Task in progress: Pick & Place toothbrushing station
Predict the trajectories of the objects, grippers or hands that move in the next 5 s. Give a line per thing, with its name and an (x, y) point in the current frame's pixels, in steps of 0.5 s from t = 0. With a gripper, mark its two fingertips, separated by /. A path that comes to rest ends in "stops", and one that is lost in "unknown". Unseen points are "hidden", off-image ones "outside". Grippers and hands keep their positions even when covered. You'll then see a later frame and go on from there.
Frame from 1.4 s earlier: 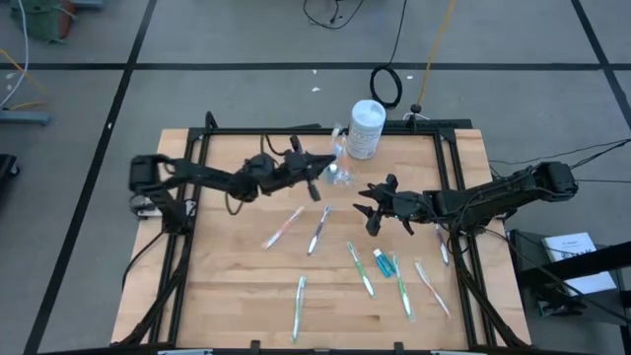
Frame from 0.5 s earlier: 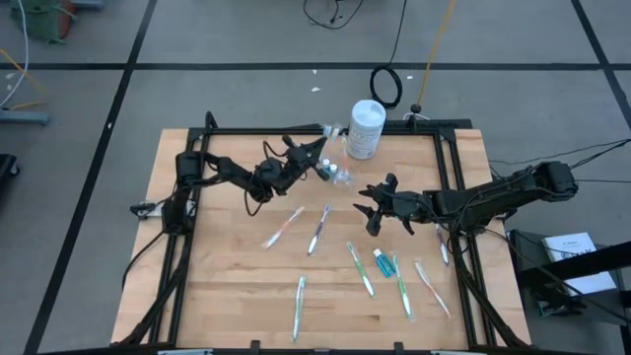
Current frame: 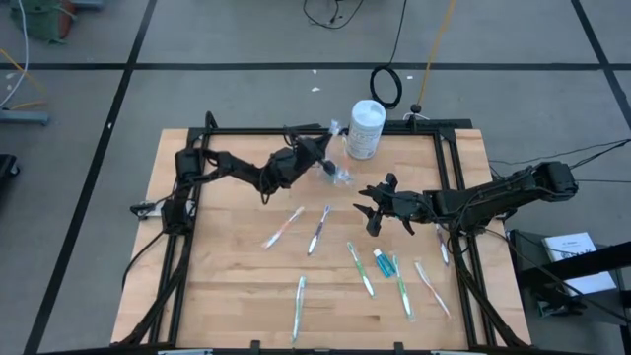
light blue toothbrush: (327, 145) (323, 151) (318, 157) (314, 162) (309, 164) stops
purple toothbrush: (441, 241) (441, 241) (441, 241) (441, 241) (441, 241) (441, 241) (441, 241) (441, 241) (441, 241) (440, 238) (415, 222)
robot's left gripper: (332, 134)/(332, 135) (328, 143)/(328, 144) (315, 143)/(318, 145) (302, 141)/(310, 149) (290, 136)/(299, 144) (301, 139)/(309, 148) (308, 129)/(316, 138) (308, 131)/(315, 141) (309, 134)/(316, 144) stops
robot's right gripper: (354, 203)/(359, 192) (354, 203)/(359, 192) (354, 203)/(359, 192) (355, 207)/(360, 196) (392, 219)/(399, 211) (416, 231)/(426, 226) (429, 219)/(437, 211) (431, 213)/(439, 209) (434, 213)/(442, 208) (430, 217)/(435, 214) (418, 214)/(421, 212)

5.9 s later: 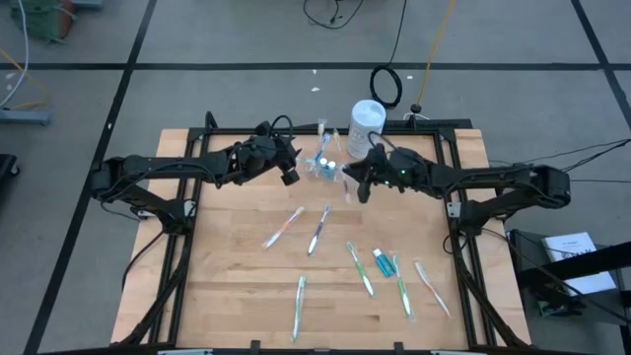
purple toothbrush: (345, 182) (347, 157) stops
orange toothbrush: (284, 228) (284, 228) (284, 228) (284, 228) (284, 228) (284, 228) (284, 228) (284, 228) (284, 228) (292, 207) (299, 179)
robot's left gripper: (295, 138)/(301, 148) (294, 140)/(300, 150) (294, 140)/(300, 150) (294, 140)/(300, 151) (289, 164)/(294, 174) (286, 196)/(291, 205) (286, 212)/(292, 220) (293, 213)/(299, 221) (293, 213)/(296, 218) (297, 205)/(298, 207) (306, 162)/(307, 163)
robot's right gripper: (343, 168)/(345, 166) (349, 133)/(351, 131) (352, 144)/(354, 142) (354, 155)/(360, 150) (353, 166)/(359, 158) (354, 169)/(360, 162) (351, 172)/(357, 165) (347, 184)/(351, 177) (347, 186)/(351, 178) stops

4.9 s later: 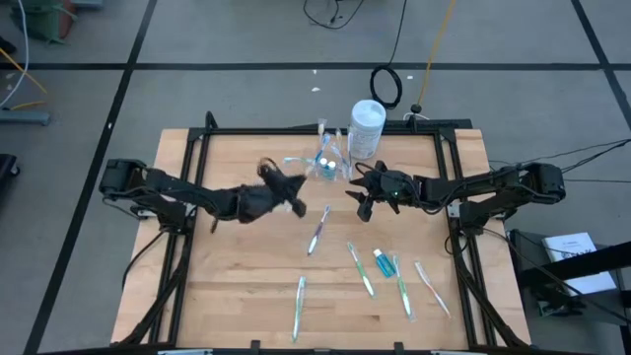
orange toothbrush: (300, 188) (298, 153) (315, 145) (316, 144) (316, 150) (313, 157) stops
robot's left gripper: (306, 175)/(306, 176) (302, 138)/(303, 139) (324, 130)/(325, 131) (321, 124)/(322, 125) (326, 137)/(327, 139) (314, 140)/(316, 141) (300, 146)/(302, 148) (301, 157)/(305, 161) (302, 174)/(305, 179) (316, 198)/(318, 203) (320, 195)/(322, 200)
robot's right gripper: (346, 191)/(349, 182) (346, 191)/(350, 183) (346, 191)/(350, 183) (351, 195)/(354, 187) (349, 193)/(352, 185) (349, 193)/(352, 185) (348, 193)/(352, 185) (348, 193)/(352, 185) (348, 193)/(352, 185) (347, 199)/(350, 193) (351, 206)/(354, 200)

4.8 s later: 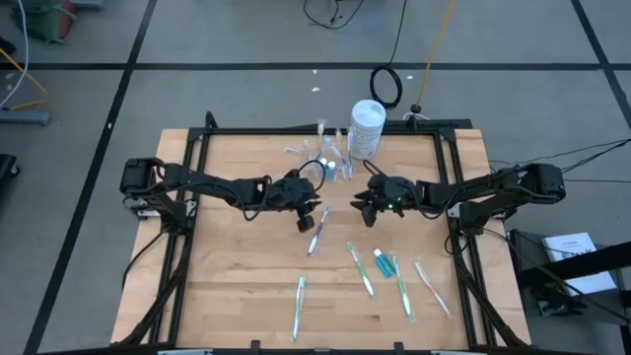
robot's left gripper: (319, 196)/(321, 202) (324, 196)/(325, 201) (327, 194)/(327, 200) (326, 194)/(327, 200) (326, 192)/(327, 197) (325, 187)/(326, 193) (326, 186)/(327, 192) (325, 187)/(326, 193) (321, 190)/(322, 195) (314, 185)/(315, 190) (297, 164)/(299, 170)
robot's right gripper: (350, 203)/(353, 196) (351, 217)/(354, 211) (349, 247)/(349, 238) (354, 258)/(355, 250) (375, 255)/(379, 248) (374, 255)/(378, 248) (372, 255)/(376, 248) (374, 258)/(377, 252) (370, 259)/(371, 255) (359, 244)/(360, 240) (337, 199)/(339, 193)

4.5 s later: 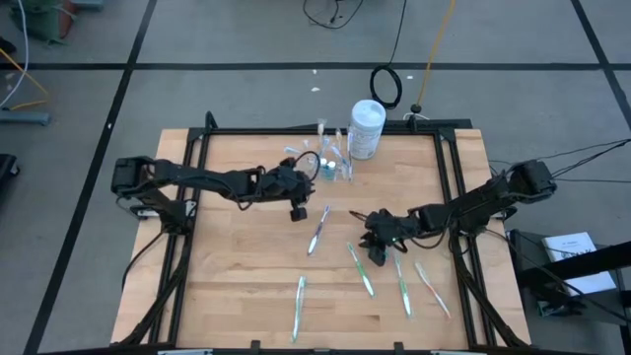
teal toothpaste tube: hidden hidden (326, 186) (327, 184) (329, 179) (329, 179) (330, 177) (330, 178) (330, 178) (330, 177) (327, 172)
robot's left gripper: (314, 185)/(315, 190) (297, 164)/(299, 170) (300, 171)/(302, 176) (309, 187)/(310, 193) (315, 176)/(316, 181) (313, 170)/(314, 177) (321, 175)/(323, 188) (327, 174)/(330, 186) (329, 173)/(331, 182) (330, 175)/(331, 180) (327, 170)/(329, 175)
robot's right gripper: (359, 244)/(360, 240) (337, 199)/(339, 193) (318, 184)/(321, 178) (320, 178)/(322, 172) (320, 175)/(323, 169) stops

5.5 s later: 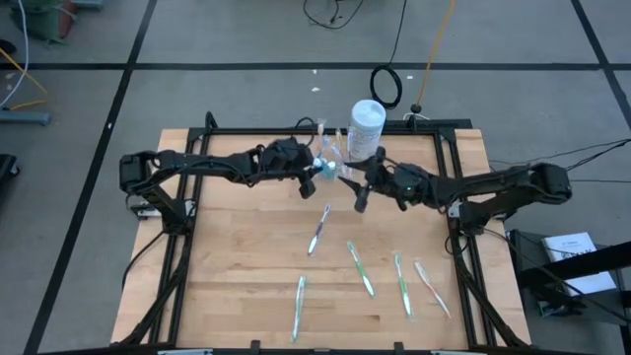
teal toothpaste tube: (319, 168) (322, 166) (323, 162) (322, 161) (326, 161) (330, 162) stops
robot's left gripper: (320, 163)/(322, 168) (323, 162)/(324, 168) (324, 156)/(326, 162) (322, 156)/(323, 161) (321, 159)/(324, 166) (320, 140)/(326, 152) (321, 143)/(327, 155) (301, 151)/(305, 164) (297, 162)/(301, 175) (282, 136)/(287, 150) (285, 134)/(292, 146)
robot's right gripper: (339, 176)/(345, 164) (343, 175)/(348, 164) (342, 177)/(347, 165) (342, 176)/(347, 165) (343, 177)/(348, 166) (343, 178)/(348, 166) (343, 179)/(348, 167) (345, 188)/(348, 176) (334, 214)/(336, 203) (331, 244)/(335, 234) (353, 261)/(360, 253)

